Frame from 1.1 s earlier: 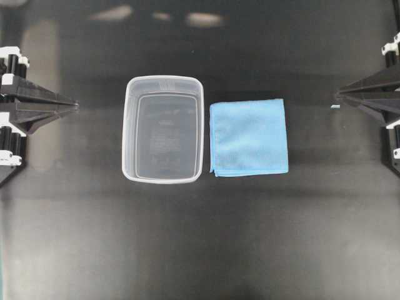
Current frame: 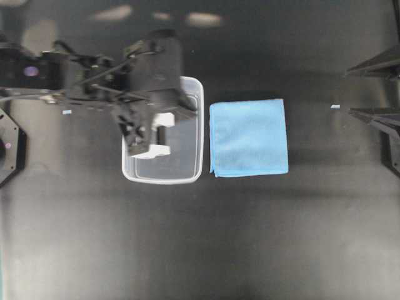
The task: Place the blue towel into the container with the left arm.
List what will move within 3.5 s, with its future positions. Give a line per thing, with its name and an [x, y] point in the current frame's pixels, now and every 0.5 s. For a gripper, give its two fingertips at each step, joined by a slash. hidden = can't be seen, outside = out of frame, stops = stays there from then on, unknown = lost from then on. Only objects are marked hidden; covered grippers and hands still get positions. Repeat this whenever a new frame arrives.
blue towel: [249, 137] [249, 137] [249, 137] [248, 137] [232, 129] [203, 121] [173, 119] [167, 120]
robot's left gripper: [197, 102]/[198, 116] [246, 93]/[250, 136] [254, 116]/[256, 154] [255, 137]/[255, 145] [257, 116]/[258, 123] [182, 103]/[182, 110] [166, 103]/[167, 110] [166, 108]/[167, 115]
robot's right gripper: [364, 112]/[360, 64] [381, 104]/[376, 55] [391, 100]/[385, 50] [394, 99]/[388, 48] outside/[398, 42] stops

